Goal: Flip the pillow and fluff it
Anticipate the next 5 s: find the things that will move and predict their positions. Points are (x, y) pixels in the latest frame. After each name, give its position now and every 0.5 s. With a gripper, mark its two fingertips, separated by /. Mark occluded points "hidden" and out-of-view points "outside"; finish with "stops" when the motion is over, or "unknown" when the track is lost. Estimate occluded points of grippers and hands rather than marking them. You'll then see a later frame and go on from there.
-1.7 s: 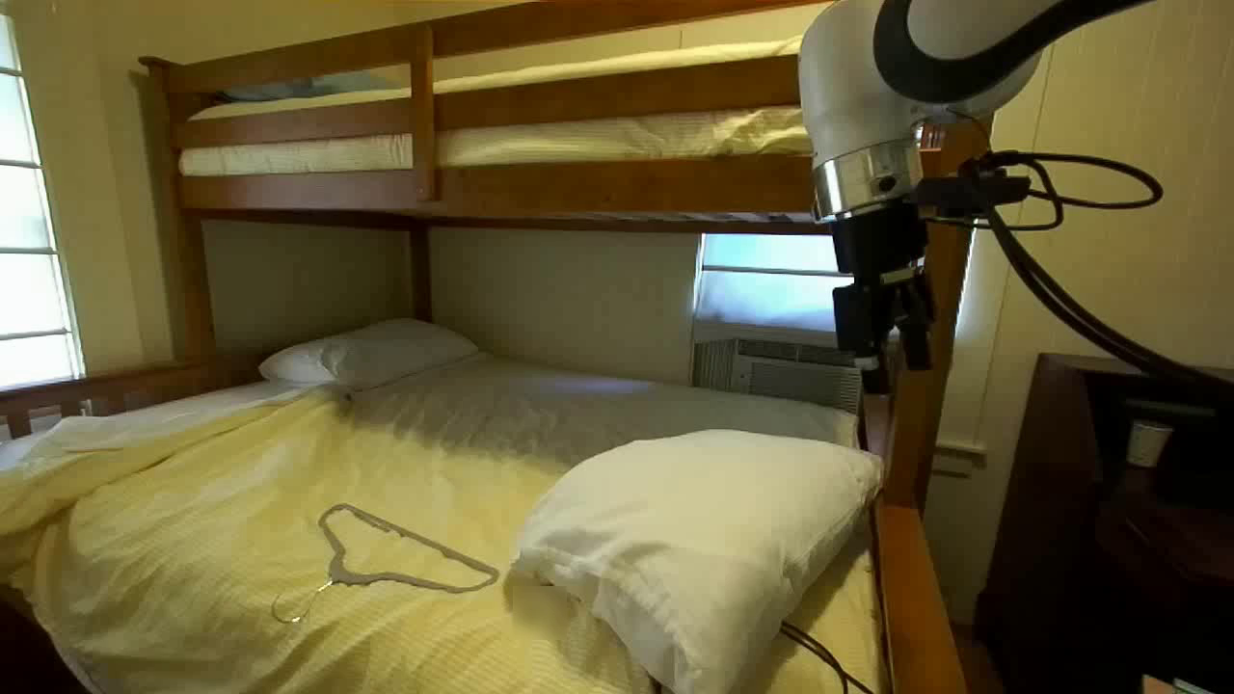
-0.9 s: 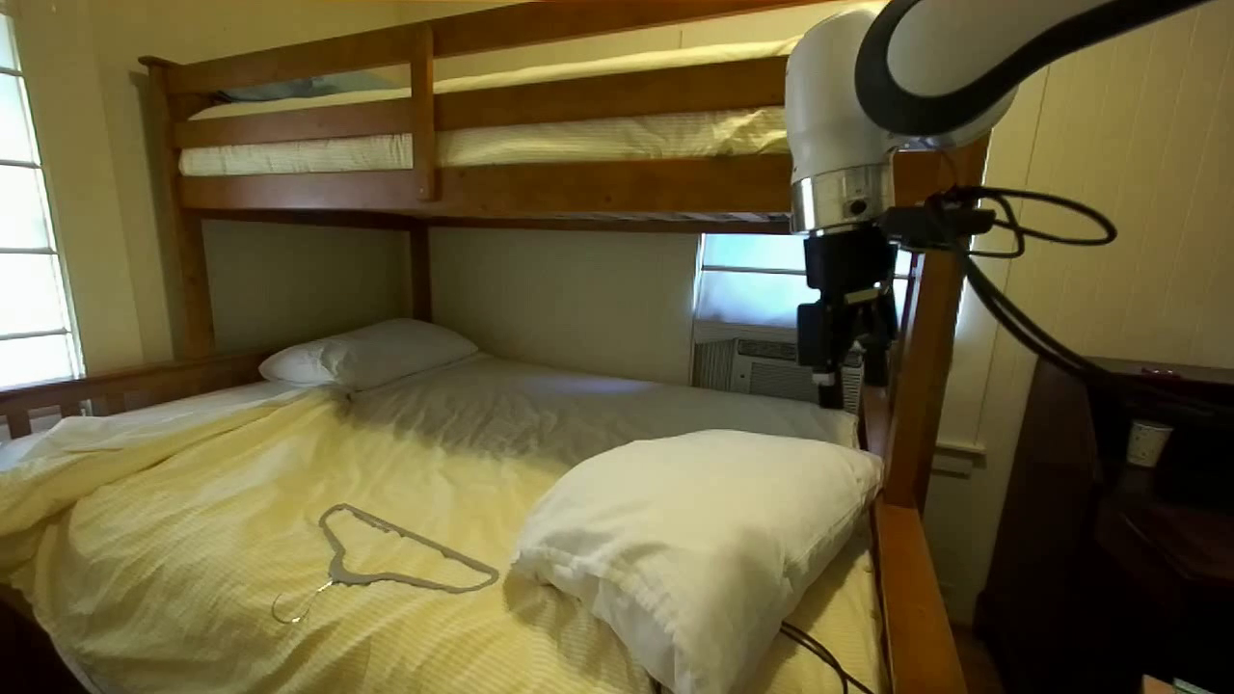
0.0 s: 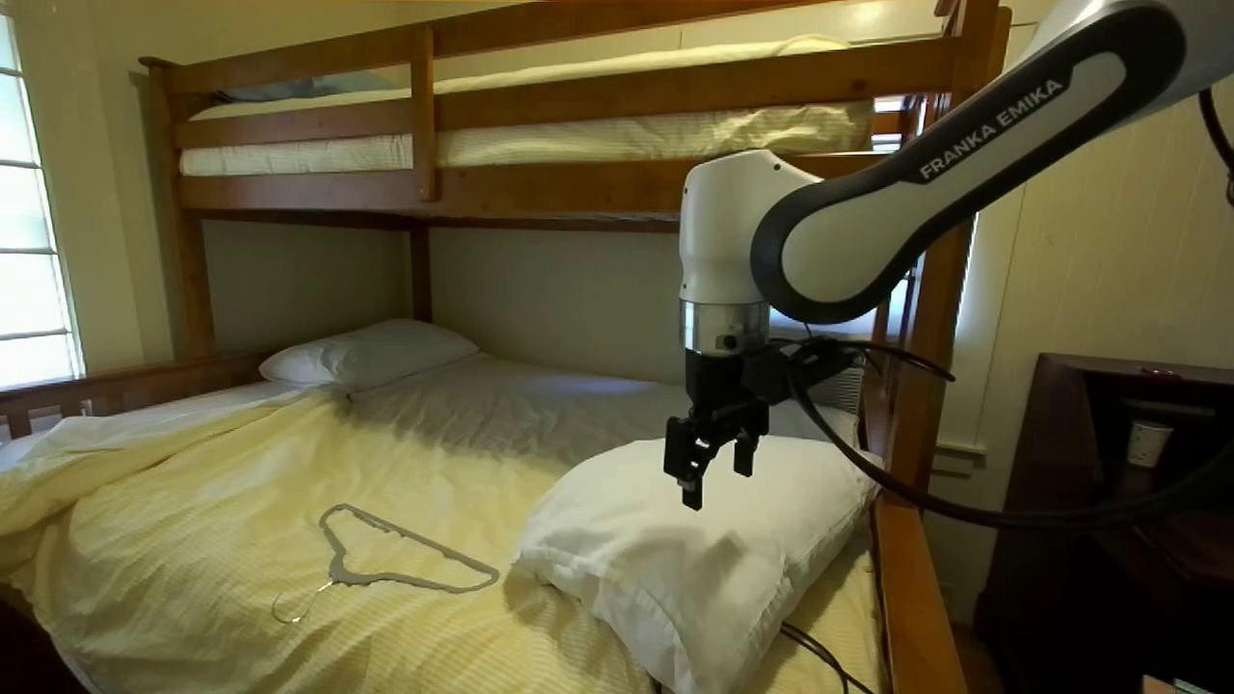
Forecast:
large white pillow: (698, 540) (698, 540) (698, 540) (698, 541) (696, 546) (694, 549) (694, 548) (694, 540) (683, 522) (673, 491) (669, 449)
gripper: (742, 474)/(695, 504) (731, 480)/(682, 512) (706, 515)/(658, 556) (681, 564)/(638, 613) (688, 591)/(653, 644) (671, 612)/(654, 639) (663, 627)/(663, 628) (658, 595)/(658, 595) (638, 494)/(638, 494) (641, 443)/(641, 443) (654, 371)/(654, 371)

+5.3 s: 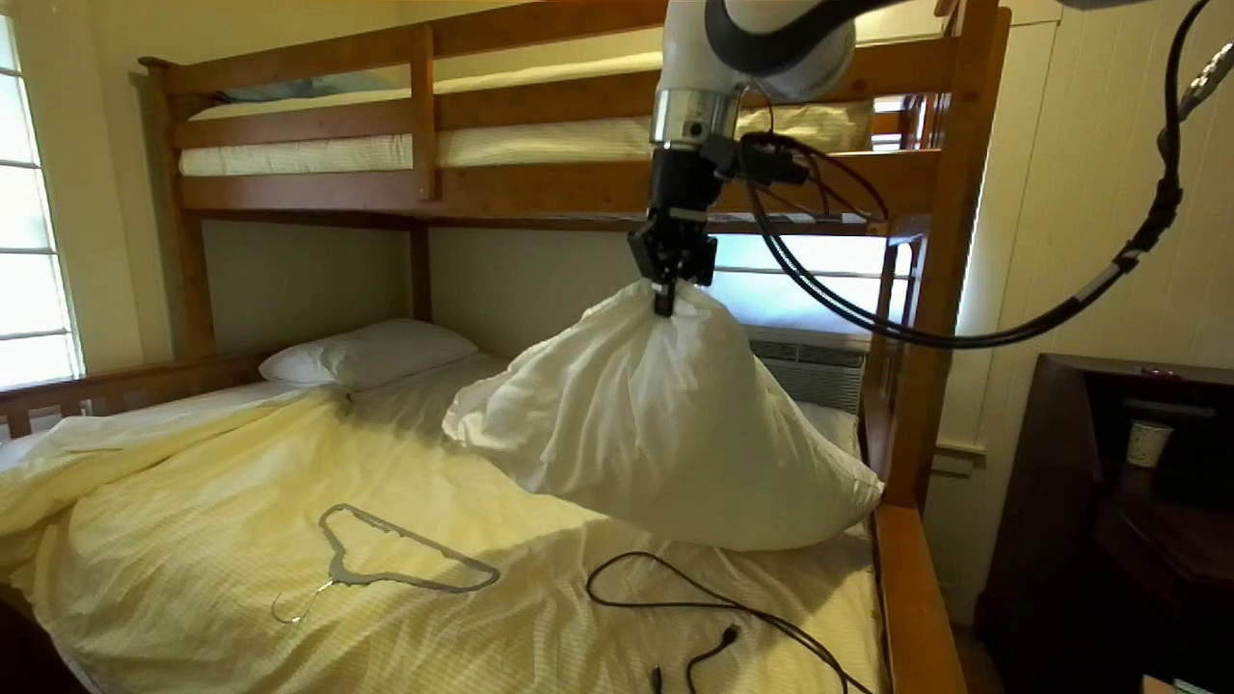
large white pillow: (667, 426) (656, 377) (654, 382) (614, 389) (588, 403) (564, 417) (581, 447) (609, 480) (670, 509) (684, 515) (710, 532)
gripper: (665, 315)/(665, 315) (663, 205)/(663, 205) (659, 207)/(659, 207) (591, 190)/(591, 190) (582, 90)/(582, 90) (529, 19)/(529, 19) (582, 103)/(582, 103) (664, 217)/(664, 217) (762, 292)/(762, 292) (773, 297)/(773, 297) (795, 348)/(795, 348)

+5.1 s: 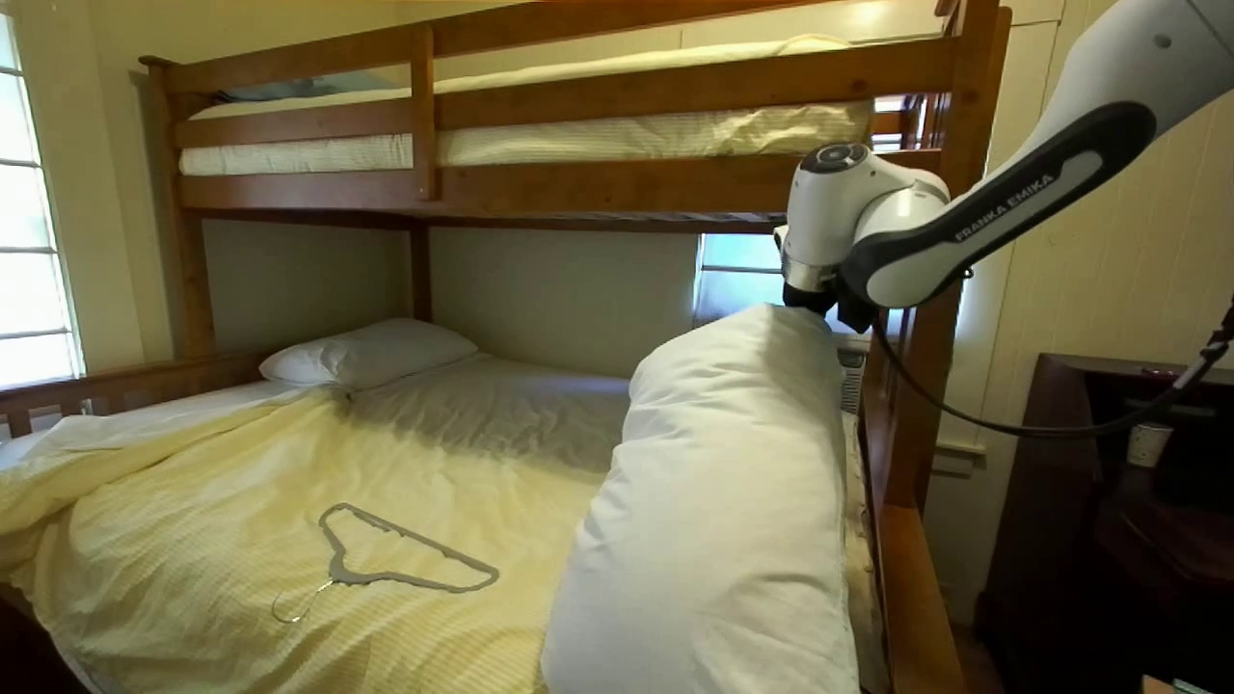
large white pillow: (713, 534) (740, 539) (746, 546) (751, 554) (761, 569) stops
gripper: (799, 353)/(799, 353) (841, 376)/(839, 379) (818, 330)/(806, 356) (779, 283)/(757, 325) (757, 320)/(729, 357) (744, 356)/(711, 387) (827, 354)/(795, 381) (920, 342)/(893, 370) (883, 369)/(856, 401) (948, 493)/(936, 533) (997, 535)/(991, 560)

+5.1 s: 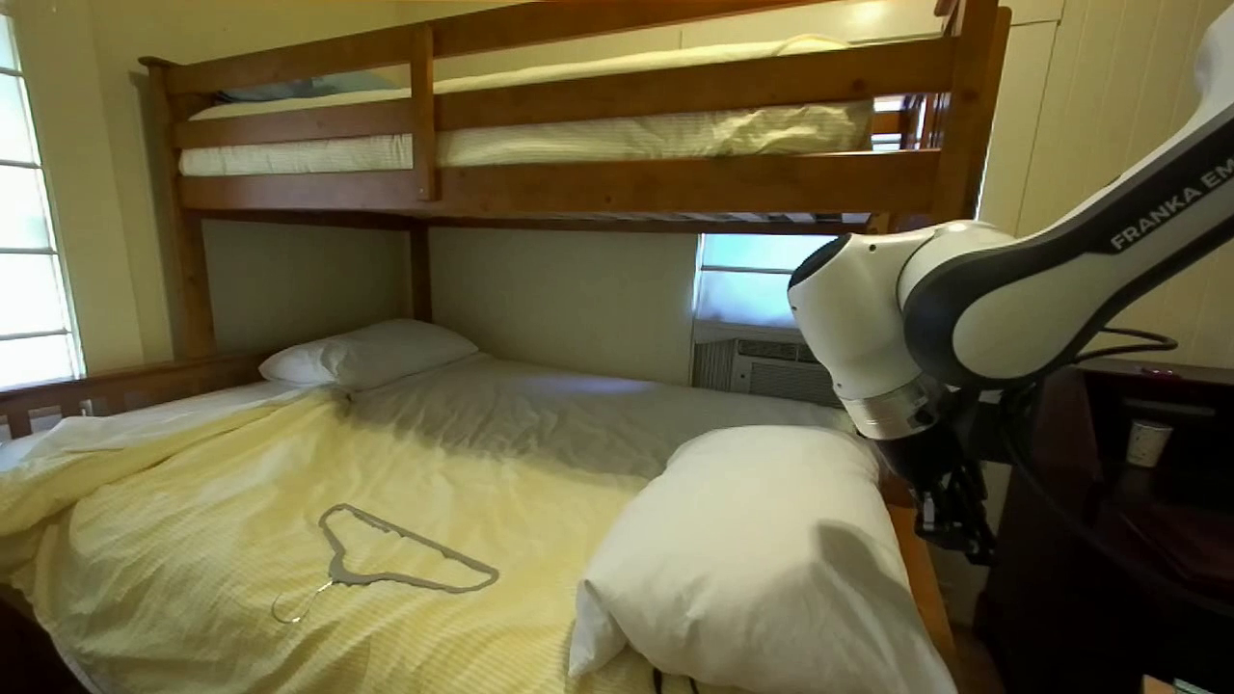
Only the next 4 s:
large white pillow: (764, 573) (762, 571) (752, 569) (733, 566) (711, 562) (714, 563) (724, 566) (731, 564) (736, 562)
gripper: (986, 543)/(982, 559) (915, 582)/(915, 582) (854, 594)/(854, 594) (841, 580)/(841, 581) (770, 551)/(769, 551) (786, 591)/(786, 592) (817, 601)/(817, 602) (825, 536)/(805, 554) (795, 404)/(746, 429)

